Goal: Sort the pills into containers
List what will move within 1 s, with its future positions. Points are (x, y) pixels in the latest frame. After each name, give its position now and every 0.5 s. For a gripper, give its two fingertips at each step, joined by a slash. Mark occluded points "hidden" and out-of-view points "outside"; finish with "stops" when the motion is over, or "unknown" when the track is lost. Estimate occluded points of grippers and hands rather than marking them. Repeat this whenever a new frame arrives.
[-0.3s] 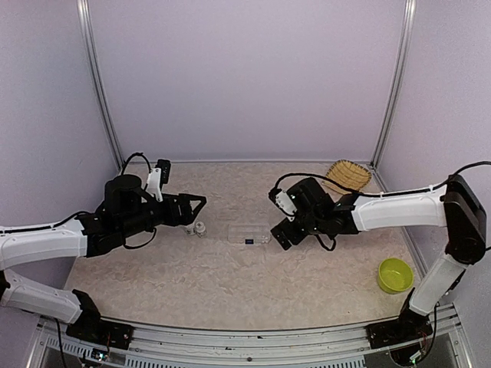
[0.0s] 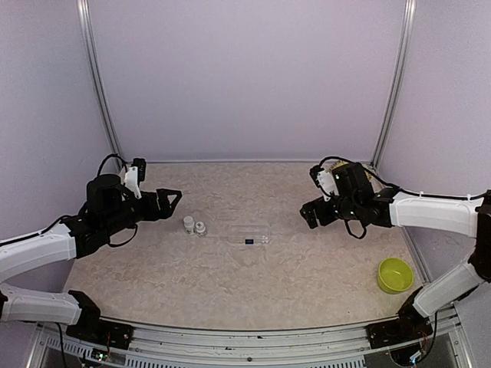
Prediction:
robot's left gripper: (157, 195)/(180, 194) (140, 193)/(163, 189) (134, 191)/(157, 186)
robot's right gripper: (301, 212)/(327, 200) (344, 180)/(373, 178) (349, 182)/(378, 180)

